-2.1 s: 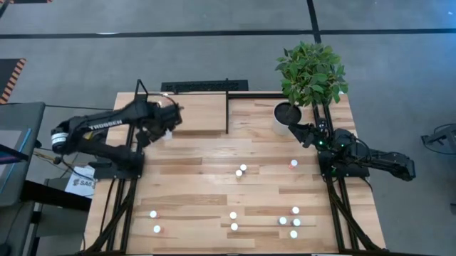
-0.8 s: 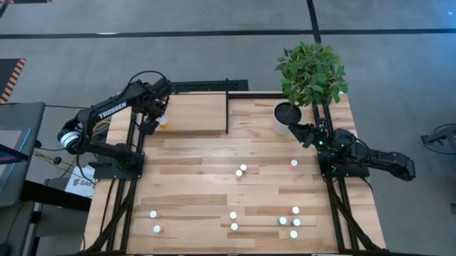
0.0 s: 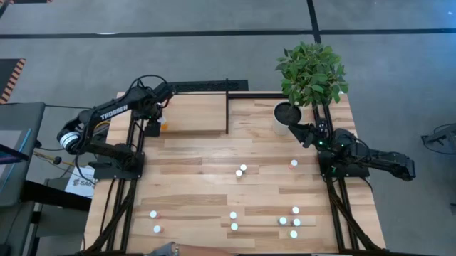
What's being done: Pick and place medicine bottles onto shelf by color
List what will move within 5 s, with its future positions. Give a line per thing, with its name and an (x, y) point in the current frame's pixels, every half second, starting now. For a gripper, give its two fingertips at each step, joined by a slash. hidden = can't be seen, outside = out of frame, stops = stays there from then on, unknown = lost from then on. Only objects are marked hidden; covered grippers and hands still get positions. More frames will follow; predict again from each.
robot's left gripper: (158, 124)/(158, 117) (155, 122)/(155, 115) (154, 123)/(155, 113) (151, 116)/(154, 104) (158, 110)/(164, 98) (161, 111)/(170, 100) (169, 119)/(182, 114) (178, 138)/(192, 136) (182, 172)/(196, 166) (162, 204)/(175, 194) (140, 212)/(154, 201)

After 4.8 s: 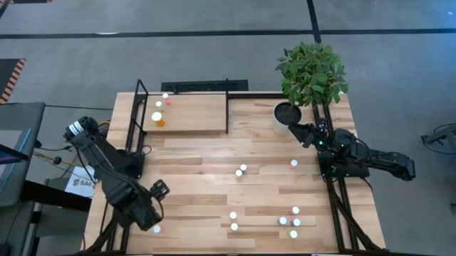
robot's left gripper: (144, 211)/(158, 200) (145, 215)/(159, 205) (152, 219)/(165, 210) (154, 219)/(164, 212) (158, 216)/(161, 213) (164, 211)/(167, 209) (176, 198)/(180, 195) (188, 173)/(192, 171) (179, 136)/(183, 134) (172, 117)/(176, 116) (168, 116)/(172, 114)

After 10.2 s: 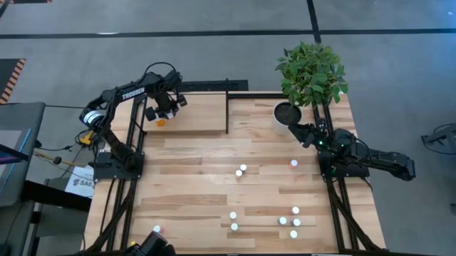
robot's left gripper: (170, 118)/(174, 116) (172, 120)/(177, 118) (170, 121)/(175, 119) (167, 118)/(172, 116) (166, 116)/(170, 114) (166, 114)/(171, 112) (162, 110)/(171, 105) (168, 107)/(178, 103) (179, 118)/(190, 117) (197, 144)/(208, 144) (180, 171)/(192, 171)

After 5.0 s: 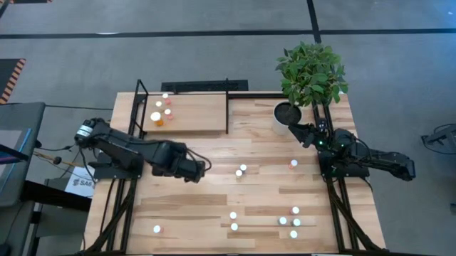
robot's left gripper: (180, 171)/(192, 171) (149, 181)/(160, 183) (144, 200)/(155, 200) (146, 213)/(162, 215) (149, 233)/(167, 233) (152, 229)/(167, 230) (156, 230)/(162, 230) (155, 229)/(161, 229) (158, 204)/(164, 205) (172, 180)/(177, 182) (180, 152)/(185, 152)

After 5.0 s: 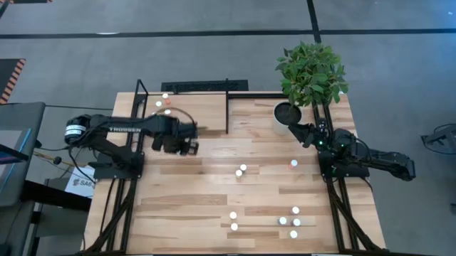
robot's left gripper: (180, 152)/(185, 152) (182, 118)/(187, 118) (179, 107)/(184, 106) (175, 101)/(180, 101) (175, 105)/(180, 104) (173, 104)/(178, 103) (173, 104)/(178, 103) (172, 105)/(177, 104) stops

